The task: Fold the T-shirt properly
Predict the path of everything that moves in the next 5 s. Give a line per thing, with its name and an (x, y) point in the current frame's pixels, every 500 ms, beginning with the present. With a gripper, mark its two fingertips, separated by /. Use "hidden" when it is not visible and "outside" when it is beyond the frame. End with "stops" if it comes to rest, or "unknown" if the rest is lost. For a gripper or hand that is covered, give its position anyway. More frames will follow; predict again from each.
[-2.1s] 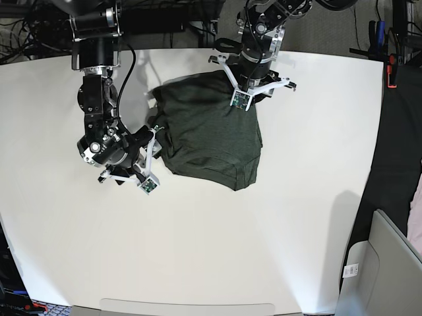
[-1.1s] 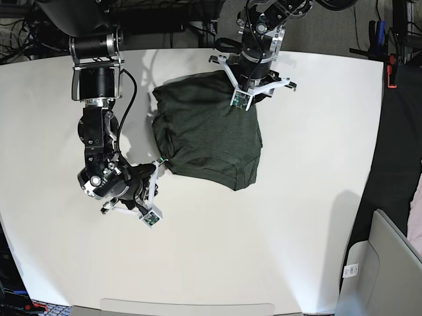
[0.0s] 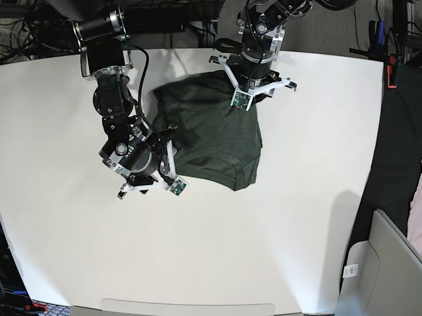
dark green T-shirt: (208, 129) (211, 130) (214, 132) (213, 132) (211, 131) (211, 131) (211, 131) (213, 132) (213, 134) (197, 148) (173, 171)
robot's left gripper: (254, 98)/(241, 94) (254, 98)/(241, 94) (254, 98)/(241, 93) (255, 100)/(242, 95) (254, 103)/(241, 98) (253, 97)/(240, 92) (262, 98)/(248, 95) (291, 112)/(277, 113) (320, 118)/(307, 121) stops
robot's right gripper: (162, 160)/(152, 174) (170, 145)/(161, 157) (175, 168)/(173, 170) (181, 175)/(180, 176) (156, 168)/(155, 169) (172, 178)/(162, 187) (189, 135)/(168, 154) (207, 138)/(204, 142) (238, 108)/(236, 112) (206, 125)/(204, 129) (159, 152)/(157, 155)

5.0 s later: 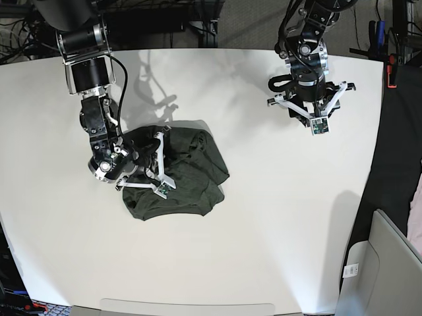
dark green T-shirt: (173, 171) (176, 167) (172, 168) (159, 177) (133, 186) stops
robot's left gripper: (320, 119)/(306, 122) (319, 119)/(305, 121) (318, 119)/(304, 122) (318, 118)/(304, 121) (317, 114)/(304, 117) (315, 91)/(302, 94) (334, 69)/(326, 71) (333, 31)/(328, 31) outside outside outside
robot's right gripper: (159, 152)/(157, 155) (199, 154)/(197, 157) (215, 137)/(213, 140) (190, 157)/(187, 159) (168, 166)/(165, 169) (159, 115)/(156, 118) (105, 81)/(104, 82) (79, 33)/(78, 34) outside outside (149, 13)/(148, 13)

